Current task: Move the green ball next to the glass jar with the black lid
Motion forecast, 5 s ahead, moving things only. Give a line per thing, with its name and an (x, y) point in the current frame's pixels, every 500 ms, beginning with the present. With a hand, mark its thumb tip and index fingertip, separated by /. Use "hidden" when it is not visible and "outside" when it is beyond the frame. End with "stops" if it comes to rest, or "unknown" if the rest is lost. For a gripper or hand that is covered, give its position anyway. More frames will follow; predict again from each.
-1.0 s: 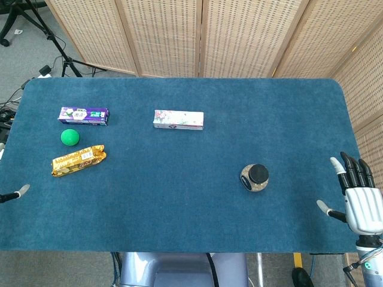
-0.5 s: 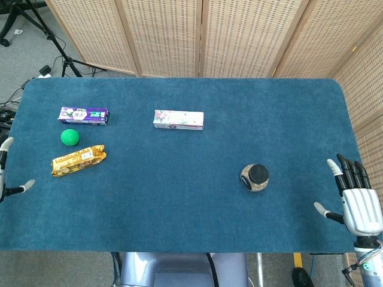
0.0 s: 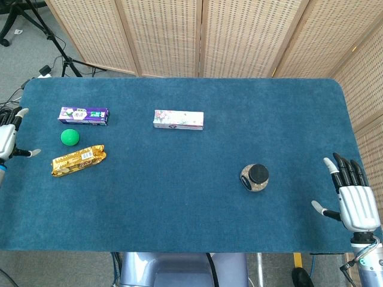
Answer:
green ball: (70, 137) (70, 137) (70, 137) (69, 136) (76, 132) (132, 151) (176, 172) (185, 168) (190, 168) stops
left robot hand: (39, 150)/(28, 109) (69, 148)/(60, 111) (75, 147)/(71, 119) (74, 143)/(72, 128) (82, 140)/(79, 124) (133, 161)/(137, 146) (175, 182)/(183, 168) (172, 182)/(189, 146) (107, 166)/(105, 121) (56, 169)/(37, 122) (43, 170)/(20, 123)
right robot hand: (312, 202)/(325, 158) (311, 200)/(324, 157) (310, 199)/(322, 157) (310, 200)/(321, 157) (311, 200)/(324, 156) (316, 200)/(331, 156) (320, 199)/(338, 154) (321, 199)/(339, 155) (304, 198)/(310, 154) (251, 196)/(239, 155) (205, 192)/(186, 156)

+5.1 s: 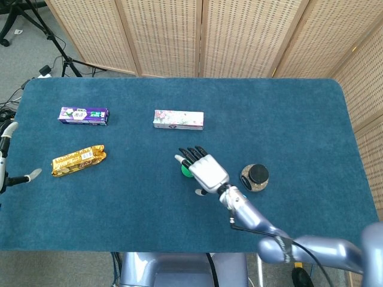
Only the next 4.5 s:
green ball: (190, 168) (190, 168) (190, 168) (201, 153) (227, 139) (241, 149) (246, 148) stops
left robot hand: (41, 170)/(17, 123) (39, 166)/(14, 120) (40, 166)/(17, 121) (42, 166)/(20, 121) (46, 167)/(26, 122) (47, 167)/(28, 122) (47, 168)/(28, 122) (47, 168)/(27, 123) (45, 171)/(25, 125) (43, 173)/(22, 127)
right robot hand: (196, 191)/(175, 156) (187, 179)/(176, 155) (185, 178)/(178, 160) (196, 163)/(191, 146) (220, 148)/(218, 131) (233, 157)/(233, 141) (239, 160)/(236, 139) (240, 160)/(235, 137) (240, 156)/(233, 124) (245, 154)/(235, 111)

